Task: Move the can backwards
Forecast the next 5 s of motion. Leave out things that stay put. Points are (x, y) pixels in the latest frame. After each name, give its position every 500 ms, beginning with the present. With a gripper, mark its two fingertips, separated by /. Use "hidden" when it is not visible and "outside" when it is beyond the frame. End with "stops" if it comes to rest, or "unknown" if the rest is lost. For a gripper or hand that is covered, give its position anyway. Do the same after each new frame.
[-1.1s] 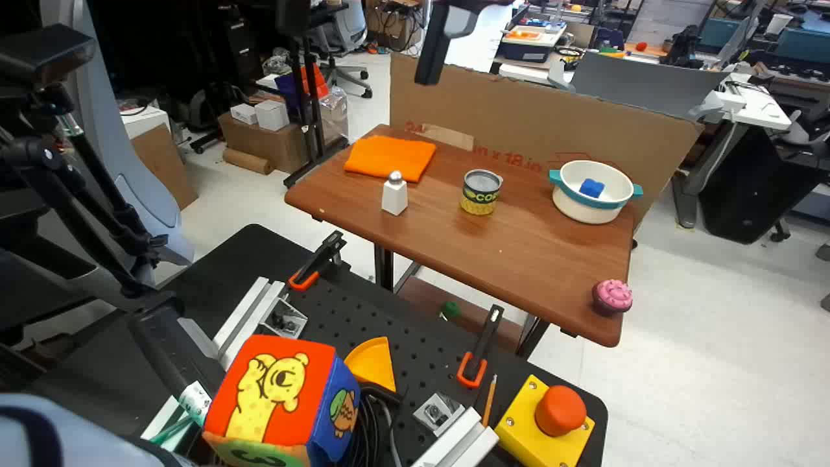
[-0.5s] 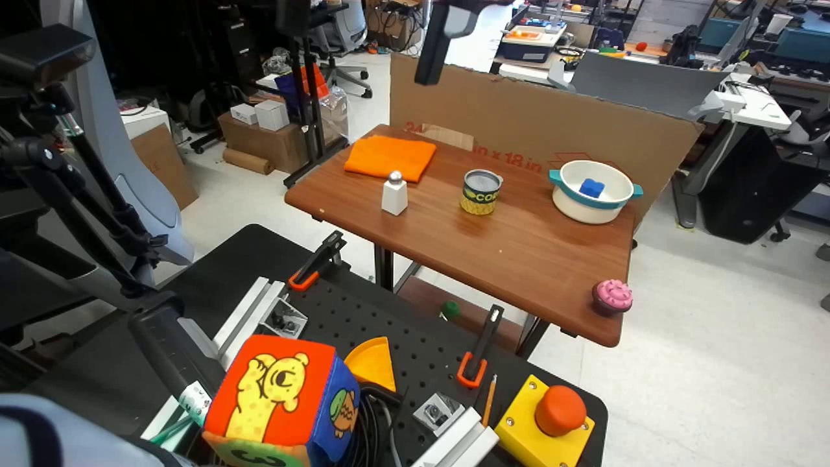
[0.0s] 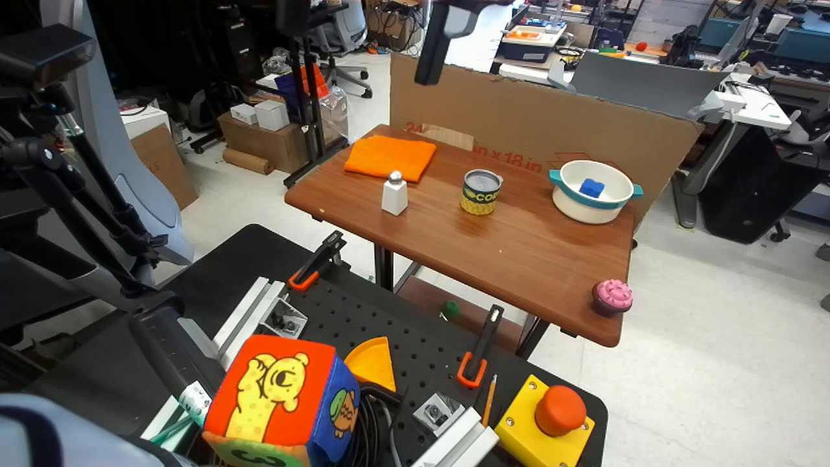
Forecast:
yellow corn can: (481, 192) (481, 192) (481, 192) (481, 192) (481, 192) (481, 192) (481, 192) (477, 179) (466, 157) stops
gripper: (429, 81)/(304, 37) (445, 112)/(345, 76) (491, 119)/(418, 96) (501, 146)/(442, 127) (494, 183)/(442, 164) (489, 205)/(441, 187) (480, 211)/(436, 194) (477, 199)/(436, 183) (478, 165)/(439, 151) (480, 168)/(442, 154) (486, 168)/(445, 152)

